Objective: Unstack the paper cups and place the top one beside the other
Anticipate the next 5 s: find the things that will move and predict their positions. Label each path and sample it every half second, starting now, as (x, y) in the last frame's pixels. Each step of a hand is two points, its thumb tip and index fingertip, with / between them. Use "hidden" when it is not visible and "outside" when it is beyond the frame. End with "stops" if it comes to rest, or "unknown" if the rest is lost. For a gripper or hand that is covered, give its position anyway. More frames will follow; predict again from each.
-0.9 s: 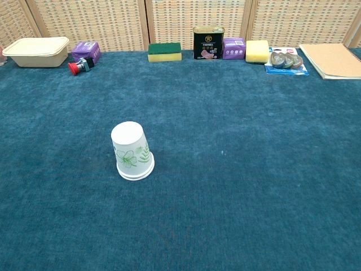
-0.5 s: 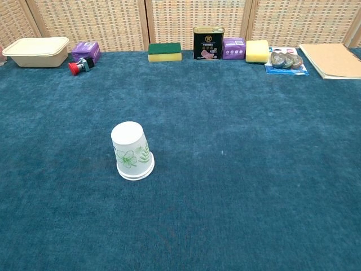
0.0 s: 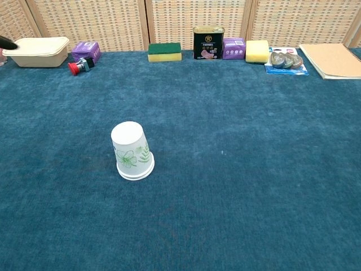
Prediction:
white paper cup with green floral print: (133, 150) (133, 150) (133, 150) (133, 150) (133, 150) (132, 150) (129, 140) (126, 128) (89, 101) (75, 115) (82, 136)
silver and black robot hand: (0, 119)/(17, 47) (66, 143)/(107, 74) (102, 153)/(144, 90) (112, 154)/(144, 112) (116, 151)/(140, 122) (117, 148)/(137, 123) (113, 138)/(134, 112) (108, 124)/(129, 97) (65, 97)/(88, 67) (52, 111)/(74, 83) (62, 133)/(83, 108)

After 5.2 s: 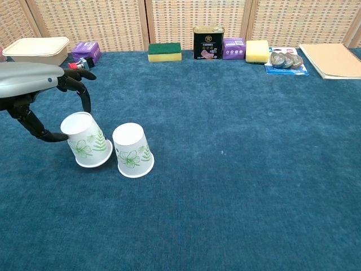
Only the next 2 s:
white paper cup with green floral print: (86, 140) (91, 141) (95, 144) stops
silver and black robot hand: (68, 137)/(88, 112) (75, 138)/(94, 114) (78, 139)/(100, 107) (63, 135)/(99, 70) outside

